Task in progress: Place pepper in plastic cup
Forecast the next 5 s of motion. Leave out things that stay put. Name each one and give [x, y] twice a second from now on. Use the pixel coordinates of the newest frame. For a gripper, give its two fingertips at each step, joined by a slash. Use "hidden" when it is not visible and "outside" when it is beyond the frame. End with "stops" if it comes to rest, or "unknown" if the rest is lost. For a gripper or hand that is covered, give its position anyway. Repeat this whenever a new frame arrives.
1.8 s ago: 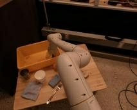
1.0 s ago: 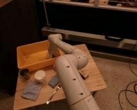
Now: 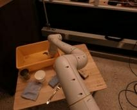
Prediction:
green chili pepper: [49, 55] [48, 55] [45, 52] [42, 48] [41, 47] [48, 53] [61, 60] [69, 65] [71, 67] [69, 69] [66, 77]
robot's right gripper: [50, 59]/[51, 58] [50, 59]/[51, 58] [47, 54]/[48, 54] [43, 49]/[44, 49] [43, 51]/[45, 50] [50, 58]/[52, 57] [65, 66]/[66, 66] [76, 73]/[77, 72] [75, 73]/[77, 72] [73, 75]/[74, 74] [70, 84]/[71, 84]

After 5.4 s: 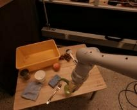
green chili pepper: [68, 83] [73, 85] [73, 87] [73, 89] [73, 90] [73, 90] [73, 89] [73, 88] [73, 88] [73, 88] [72, 88]
robot's right gripper: [72, 90]/[74, 89] [78, 91]/[79, 91] [78, 94]/[80, 93] [77, 94]/[79, 94] [77, 95]/[79, 94] [78, 94]/[79, 94] [78, 94]/[79, 93] [77, 92]/[79, 91] [78, 92]/[79, 91] [76, 91]/[78, 91] [76, 92]/[77, 91]

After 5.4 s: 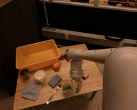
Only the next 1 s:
robot's right gripper: [76, 91]/[77, 91] [72, 91]/[79, 88] [69, 92]/[81, 86]

